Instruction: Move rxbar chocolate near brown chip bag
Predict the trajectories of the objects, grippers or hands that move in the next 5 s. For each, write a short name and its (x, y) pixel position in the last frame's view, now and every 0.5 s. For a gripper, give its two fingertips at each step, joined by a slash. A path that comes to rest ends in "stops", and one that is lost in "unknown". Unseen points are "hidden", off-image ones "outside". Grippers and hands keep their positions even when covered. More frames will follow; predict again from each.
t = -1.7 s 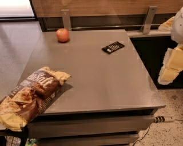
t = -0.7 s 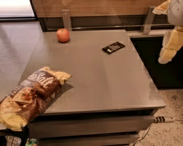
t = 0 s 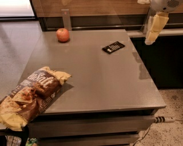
robot gripper with yellow fingers: (138, 2)/(148, 43) (129, 2)/(136, 39) (121, 7)/(130, 39) (114, 12)/(125, 41) (108, 17)/(122, 44) (107, 22)/(122, 47) (107, 25)/(121, 50) (106, 26)/(120, 51) (106, 30)/(119, 53) (105, 37)/(119, 55) (105, 44)/(119, 58)

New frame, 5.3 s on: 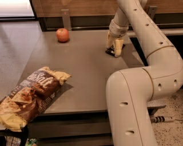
black rxbar chocolate bar: (115, 49) (116, 47) (115, 46) (115, 46) (116, 46) (116, 45) (116, 46) (118, 43) (121, 35) (121, 34) (121, 33)
robot gripper with yellow fingers: (108, 48)/(117, 56) (107, 46)/(112, 52) (106, 44)/(111, 51) (107, 44)/(111, 51) (107, 43)/(112, 50) (108, 43)/(112, 50) (108, 43)/(113, 50) (109, 41)/(114, 47) (113, 33)/(116, 40) (113, 32)/(116, 39) (112, 31)/(116, 38)

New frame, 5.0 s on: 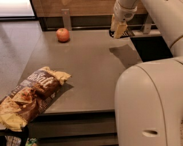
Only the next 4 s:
black rxbar chocolate bar: (121, 33) (122, 32) (124, 37) (120, 57) (109, 69) (98, 69) (92, 70) (89, 75) (85, 79)
robot gripper with yellow fingers: (112, 31)/(116, 38) (112, 29)/(115, 37) (113, 34)/(116, 44) (110, 53)/(113, 63) (99, 64)/(103, 76) (88, 65)/(92, 77) (81, 66)/(86, 78) (79, 60)/(87, 79) (77, 54)/(88, 81)

